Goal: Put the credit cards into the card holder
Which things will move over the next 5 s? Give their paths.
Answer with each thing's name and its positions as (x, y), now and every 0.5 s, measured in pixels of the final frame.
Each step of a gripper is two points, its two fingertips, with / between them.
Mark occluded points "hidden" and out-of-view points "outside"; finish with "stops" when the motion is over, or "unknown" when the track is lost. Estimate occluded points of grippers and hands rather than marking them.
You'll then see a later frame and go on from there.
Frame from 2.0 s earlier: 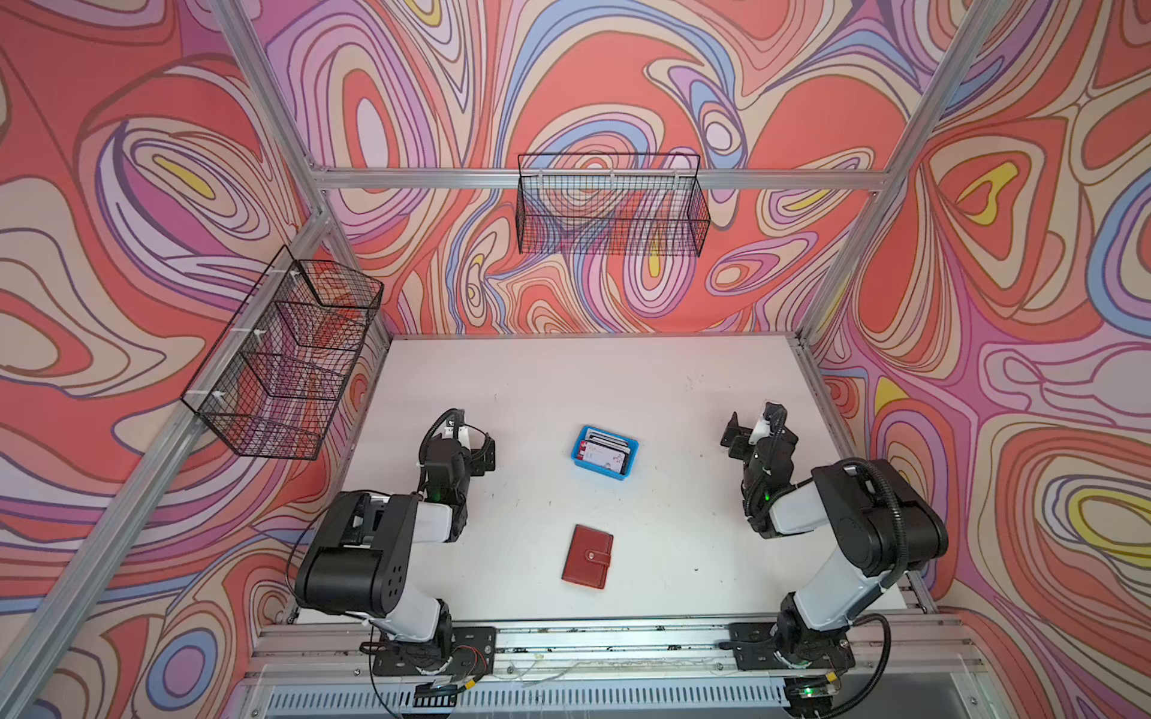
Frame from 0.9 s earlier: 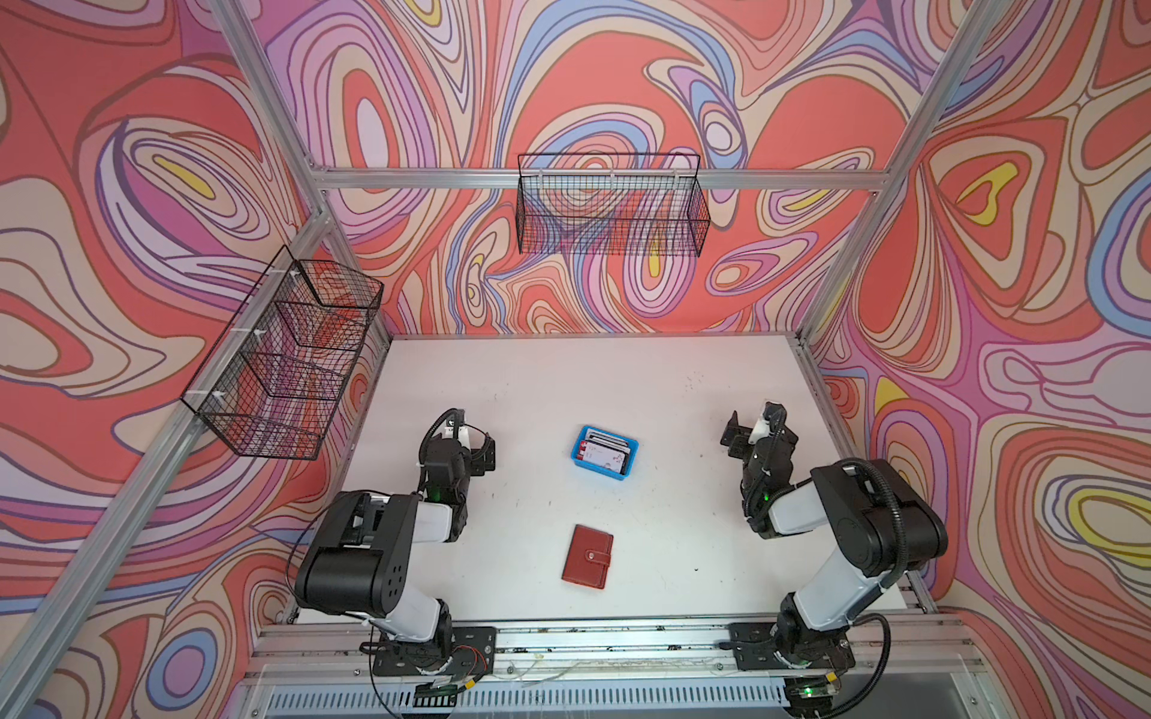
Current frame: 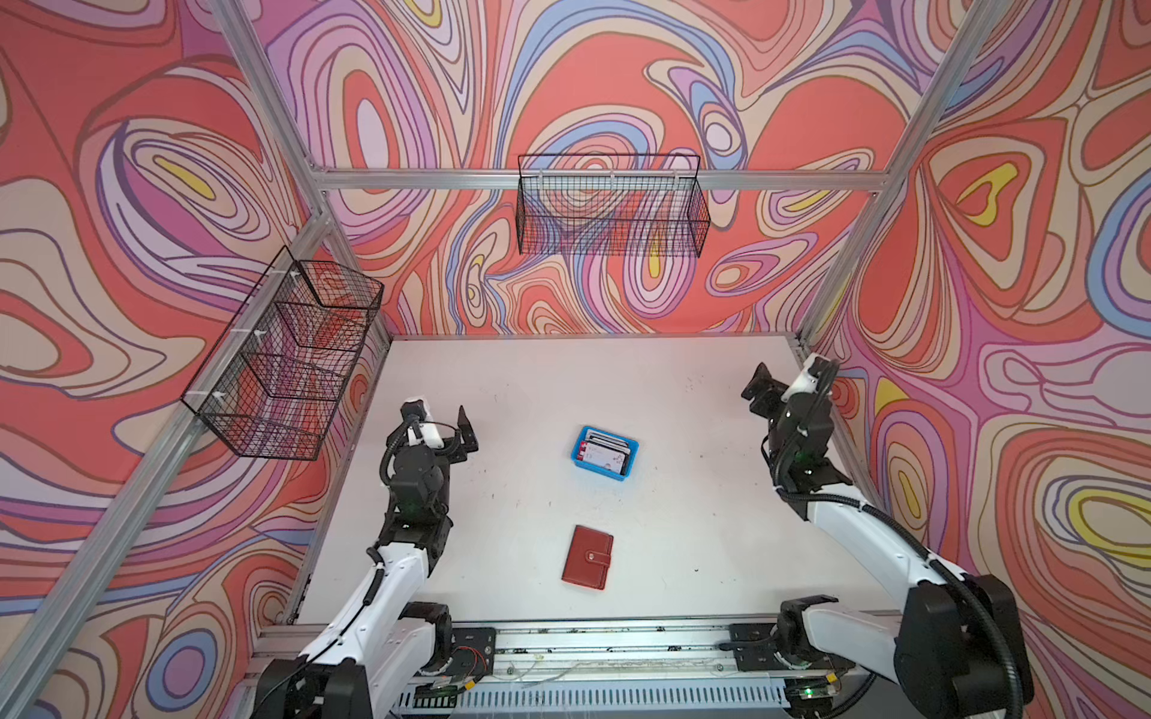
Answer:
red card holder wallet: (588, 555) (588, 555) (588, 555) (588, 555) (588, 555) (578, 558) (573, 560) (572, 562) (570, 542) (596, 468) (605, 466)
robot's left gripper: (413, 416)/(462, 408) (413, 455)/(454, 430) (465, 488)/(489, 471) (513, 521)/(532, 516) (535, 561)/(549, 559) (551, 570)/(563, 569) (557, 569)/(568, 569) (558, 569)/(569, 569) (550, 520)/(568, 521) (531, 482)/(547, 491) (544, 482)/(560, 495)
robot's right gripper: (760, 365)/(802, 383) (729, 416)/(757, 440) (675, 460)/(699, 473) (581, 534)/(610, 534) (592, 548)/(616, 551) (578, 550)/(598, 553) (575, 549)/(589, 552) (585, 555)/(586, 555) (584, 532)/(584, 532) (611, 467)/(611, 467) (629, 457)/(629, 457)

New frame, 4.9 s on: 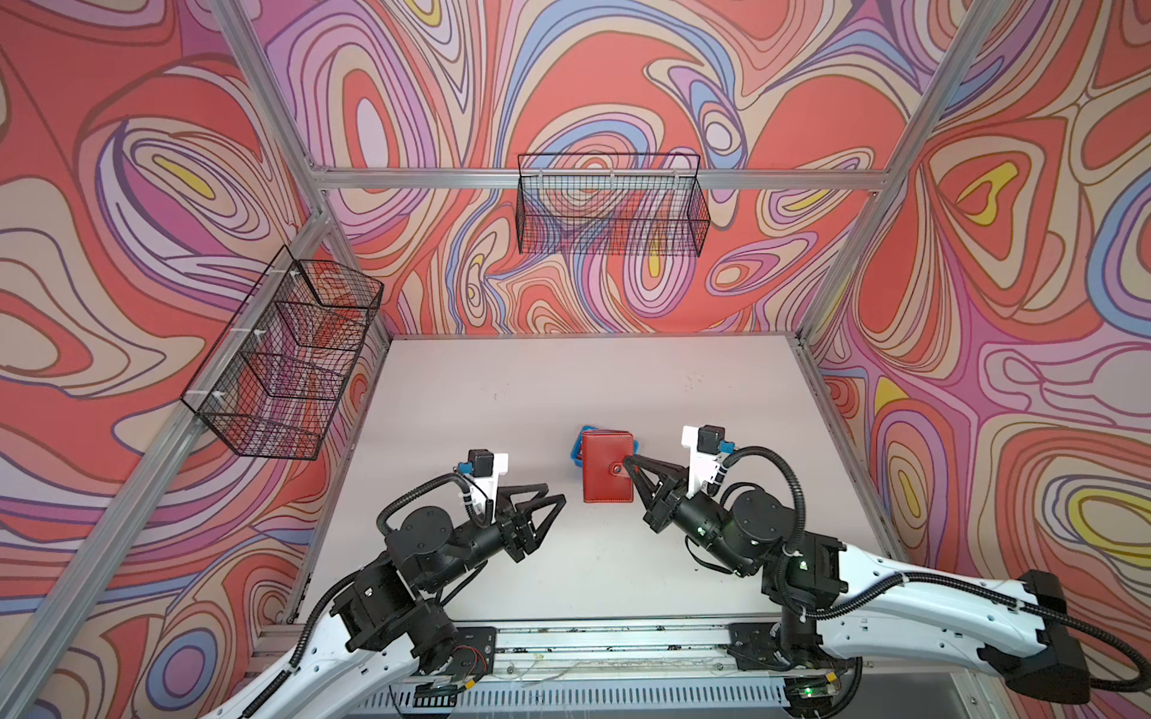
red card holder wallet: (608, 466) (595, 469) (590, 474) (590, 475) (599, 476) (601, 478) (586, 474) (577, 471) stops
robot's left gripper: (549, 488)/(565, 499) (536, 471)/(554, 483) (568, 469)/(584, 480) (578, 472)/(592, 484) (561, 470)/(576, 483) (582, 476)/(594, 488) (592, 481)/(592, 482) (558, 471)/(559, 472) stops
robot's right gripper: (626, 458)/(626, 458) (611, 457)/(611, 457) (603, 463)/(603, 463) (604, 465)/(604, 465) (615, 465)/(615, 465) (617, 466)/(617, 466) (614, 466)/(614, 466) (598, 452)/(611, 446) (576, 477)/(591, 469) (572, 471)/(577, 469) (572, 469)/(572, 469)

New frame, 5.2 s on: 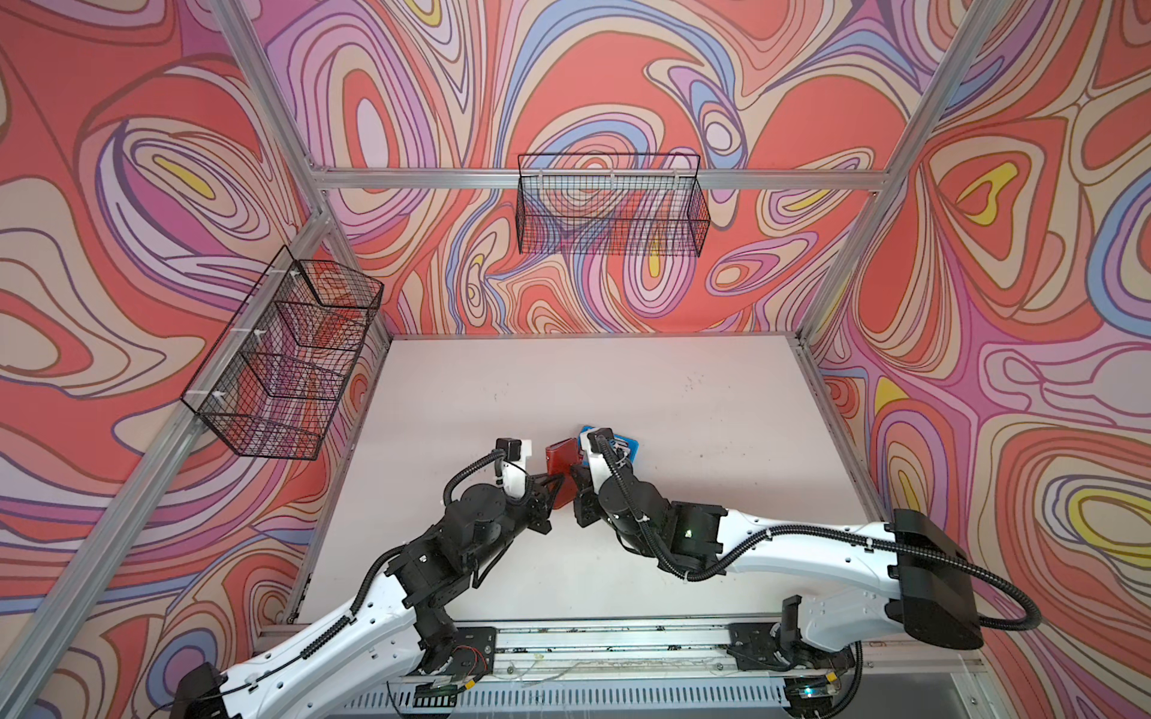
red card holder wallet: (568, 471) (568, 473) (565, 471) (564, 471) (568, 475) (558, 473) (541, 469) (542, 469) (545, 469) (555, 469) (571, 473)
robot's left gripper: (561, 475)/(563, 476) (561, 475)/(563, 475) (561, 475)/(563, 476) (555, 472)/(557, 473) (561, 476)/(563, 477) (545, 474)/(546, 475) (535, 474)/(536, 474) (536, 474)/(537, 474) (538, 474)/(540, 475) (549, 475)/(551, 476) (565, 477)/(567, 477)
robot's right gripper: (571, 468)/(571, 468) (575, 469)/(575, 469) (579, 469)/(579, 469) (599, 461)/(599, 461) (620, 447)/(627, 447) (609, 455)/(623, 453) (576, 477)/(588, 472) (566, 478)/(577, 473) (570, 480)/(580, 473) (565, 485)/(575, 476) (575, 488)/(575, 488)

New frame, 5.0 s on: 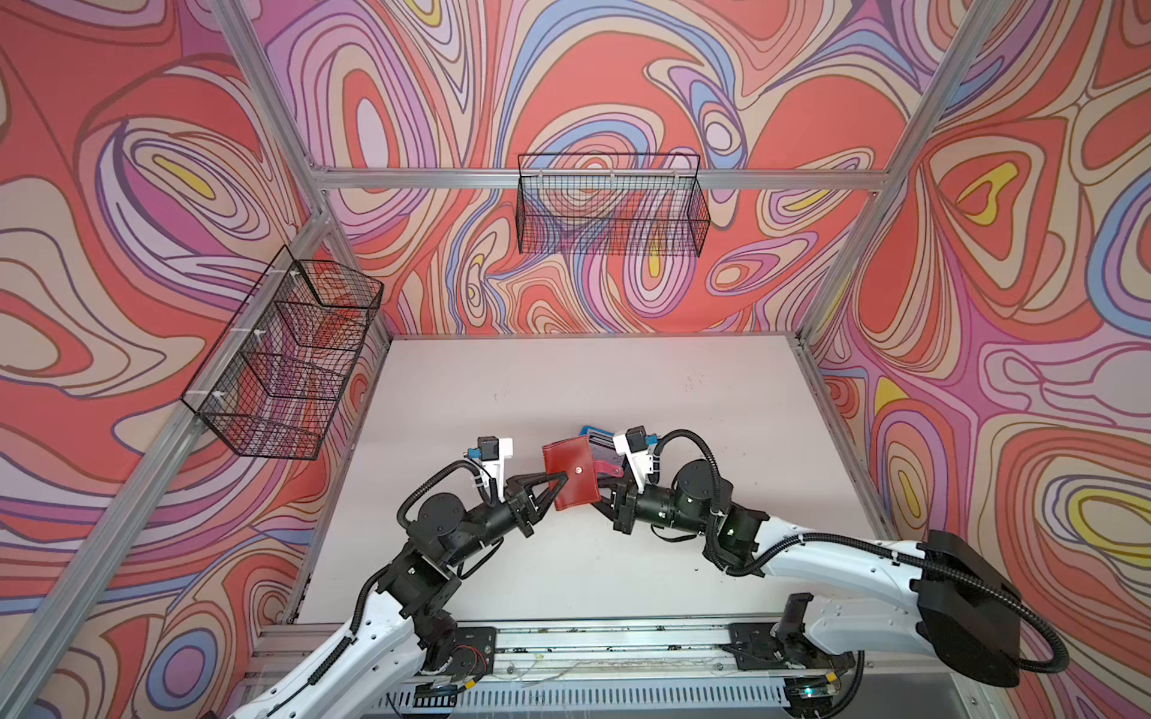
red card holder wallet: (572, 473) (574, 470) (575, 472) (578, 476) (584, 476) (589, 475) (588, 470) (583, 495) (577, 528) (573, 540) (570, 544)
robot's left gripper: (565, 476)/(566, 477) (541, 470)/(559, 476) (527, 469)/(555, 474) (558, 474)/(589, 483) (565, 464)/(595, 471) (564, 462)/(583, 466) (557, 464)/(566, 466) (557, 491)/(559, 491) (532, 535)/(541, 536) (525, 531)/(538, 532) (522, 533)/(536, 533)
robot's right gripper: (575, 488)/(575, 488) (580, 479)/(580, 479) (578, 489)/(578, 489) (577, 492)/(577, 492) (575, 493)/(575, 493) (582, 487)/(582, 487) (588, 483)/(588, 483) (592, 505)/(592, 505) (589, 552)/(589, 552) stops

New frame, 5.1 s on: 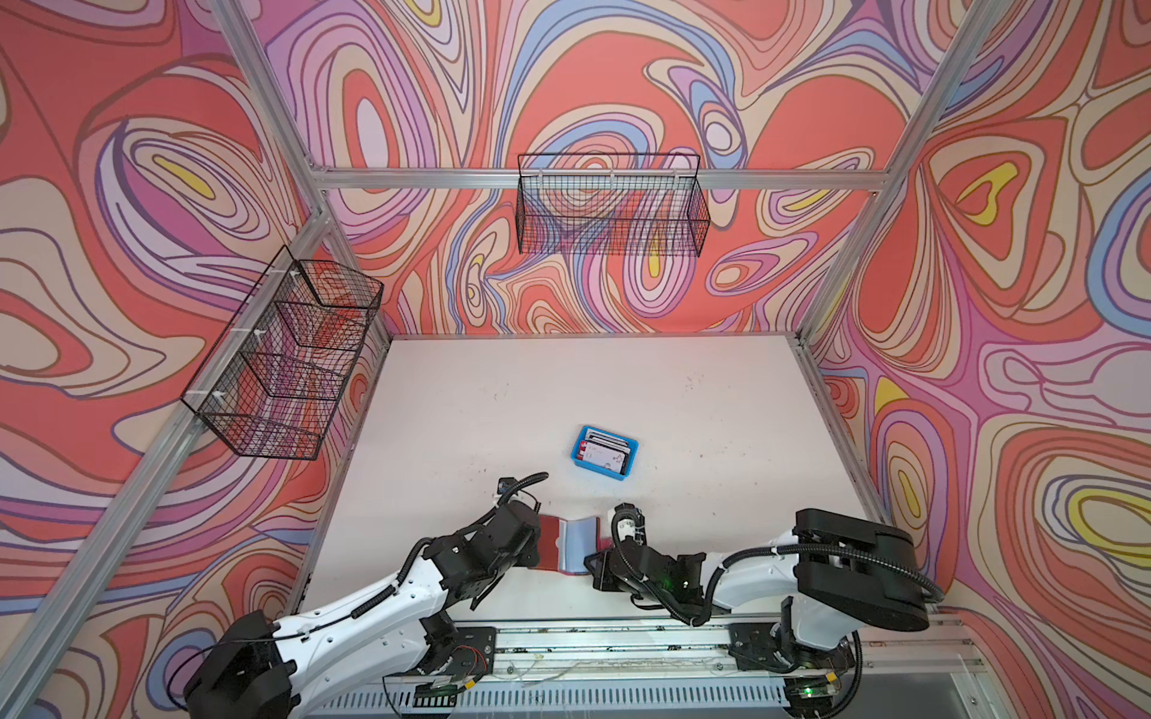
robot's right gripper: (587, 561)/(587, 561) (588, 552)/(603, 552) (595, 532)/(609, 532) (580, 547)/(592, 546) (581, 543)/(596, 542) (578, 545)/(592, 544) (565, 550)/(580, 548) (567, 547)/(582, 546) (582, 542)/(597, 541) (578, 542)/(593, 542) (564, 547)/(581, 546)

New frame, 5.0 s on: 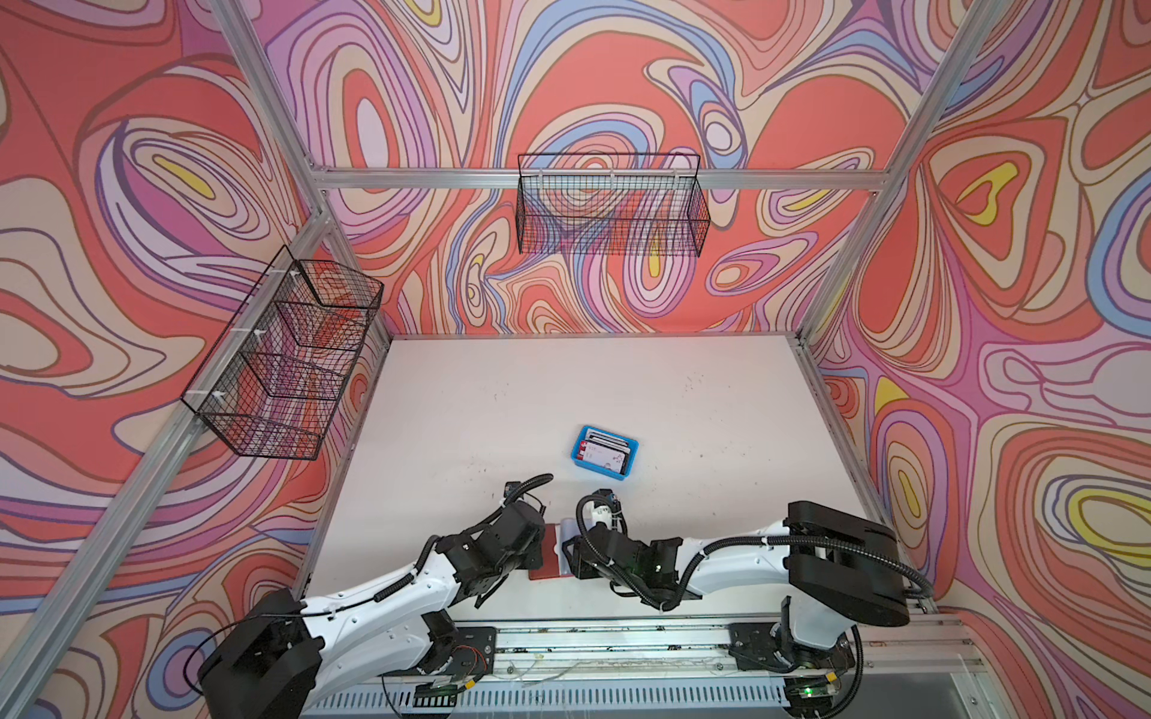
robot's left gripper: (528, 539)/(539, 539) (527, 540)/(538, 540) (527, 539)/(538, 539) (521, 538)/(532, 538) (512, 537)/(526, 537) (512, 540)/(527, 539) (512, 539)/(527, 539) (503, 540)/(530, 540) (505, 544)/(531, 546) stops
robot's right gripper: (564, 547)/(581, 546) (555, 546)/(572, 544) (546, 545)/(562, 544) (543, 554)/(559, 552) (539, 555)/(557, 553) (547, 550)/(561, 548) (549, 541)/(563, 539) (584, 414)/(626, 409) (612, 421)/(645, 413) (603, 428)/(635, 415) (600, 453)/(632, 440)

